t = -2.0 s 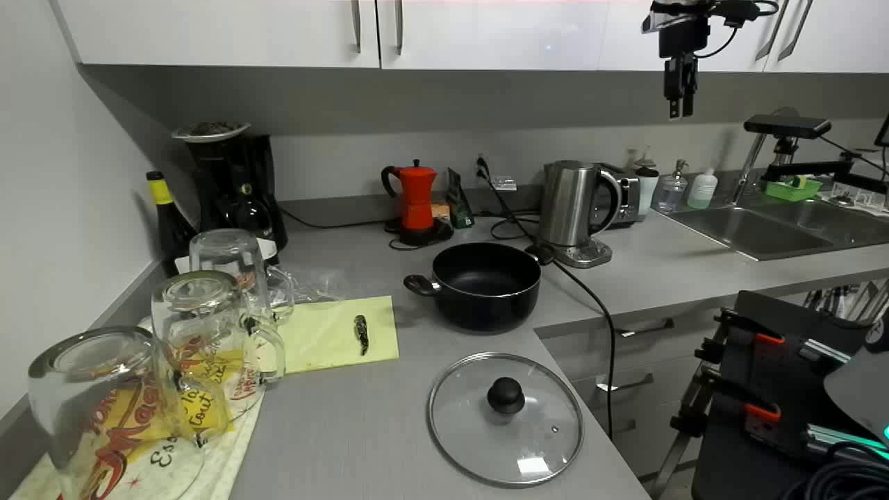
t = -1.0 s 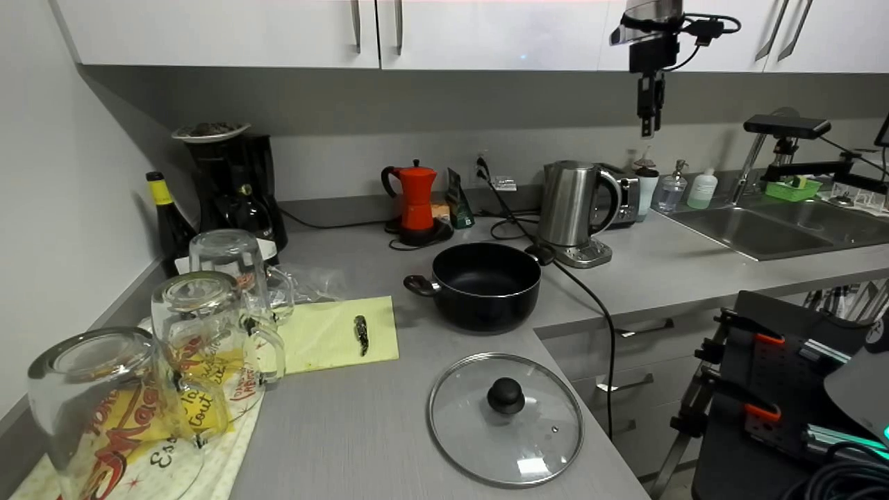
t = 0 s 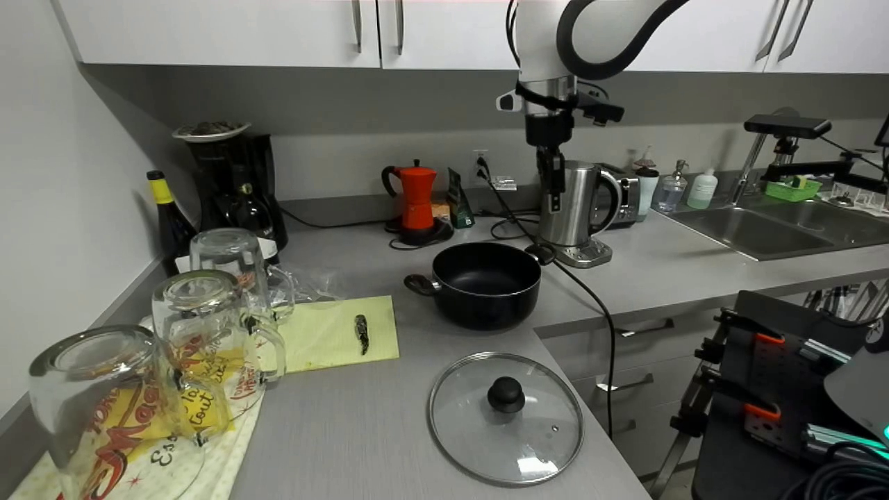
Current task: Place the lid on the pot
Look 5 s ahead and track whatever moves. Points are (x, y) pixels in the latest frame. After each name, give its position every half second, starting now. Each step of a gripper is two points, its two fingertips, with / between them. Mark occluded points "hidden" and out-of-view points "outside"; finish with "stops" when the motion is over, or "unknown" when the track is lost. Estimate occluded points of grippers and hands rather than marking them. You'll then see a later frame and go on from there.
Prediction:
glass lid with black knob: (504, 418) (504, 418) (504, 418) (504, 418) (504, 418) (504, 418) (504, 418) (504, 418) (504, 418) (502, 414) (492, 396)
gripper: (547, 192)/(555, 211) (509, 224)/(522, 245) (484, 260)/(504, 284) (470, 299)/(500, 325) (473, 330)/(510, 355) (490, 356)/(534, 379) (484, 375)/(533, 393) (480, 377)/(530, 393) (483, 383)/(531, 397) (490, 388)/(516, 396) (489, 387)/(515, 396)

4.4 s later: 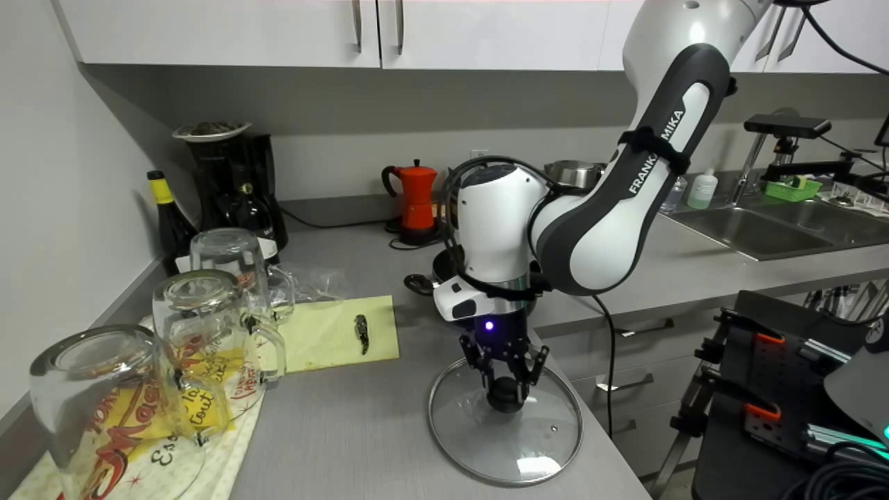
glass lid with black knob: (504, 418) (494, 399) (484, 381) (472, 346) (463, 287) (464, 253) (469, 243) (474, 248) (479, 252) (481, 256) (481, 259)
gripper: (490, 389)/(518, 397) (490, 388)/(516, 396) (478, 371)/(504, 380) (462, 320)/(487, 331) (454, 258)/(473, 270) (459, 227)/(474, 237) (463, 214)/(474, 222) (468, 219)/(477, 226) (475, 230)/(483, 237) (477, 234)/(485, 240) (478, 239)/(485, 246)

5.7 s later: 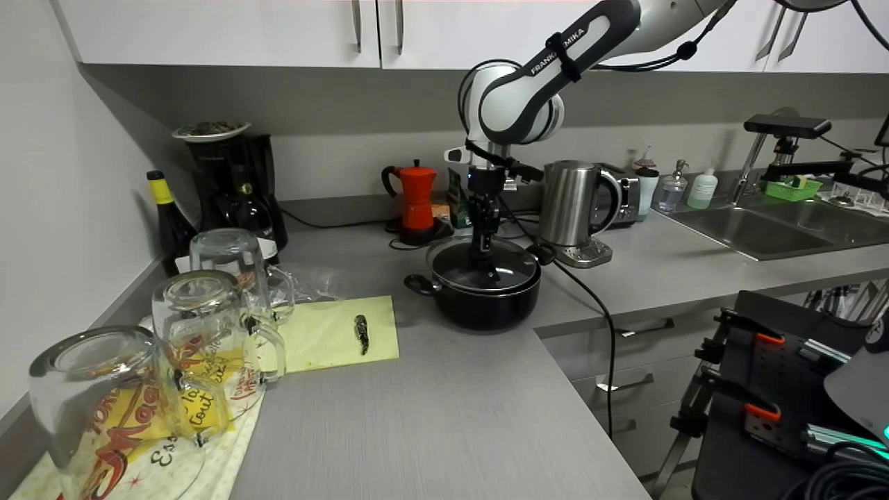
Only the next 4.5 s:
gripper: (478, 243)/(485, 250) (479, 245)/(486, 252) (482, 246)/(489, 253) (484, 244)/(491, 251) (484, 241)/(491, 248) (484, 240)/(491, 248) (485, 241)/(492, 248) (491, 245)/(497, 252) stops

